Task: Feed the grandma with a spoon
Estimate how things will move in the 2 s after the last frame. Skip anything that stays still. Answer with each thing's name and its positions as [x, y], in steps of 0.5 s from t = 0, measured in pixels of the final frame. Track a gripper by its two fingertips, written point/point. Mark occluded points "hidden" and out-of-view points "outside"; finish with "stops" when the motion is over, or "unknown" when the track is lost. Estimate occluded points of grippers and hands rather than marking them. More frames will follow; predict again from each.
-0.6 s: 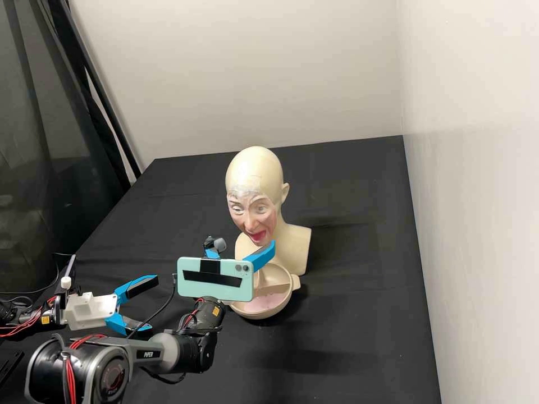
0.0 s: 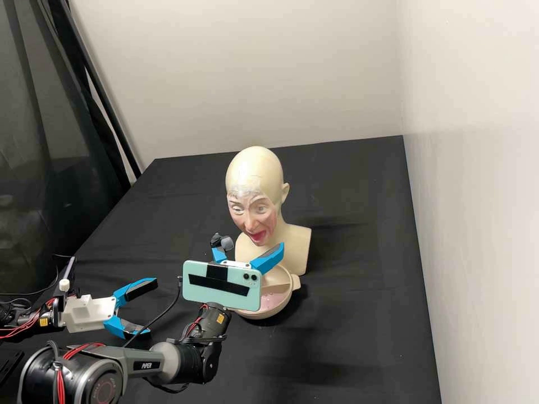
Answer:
right gripper: [216, 239]/[283, 244] [221, 239]/[278, 243] [228, 242]/[274, 245] [234, 244]/[269, 246] [238, 246]/[266, 247]

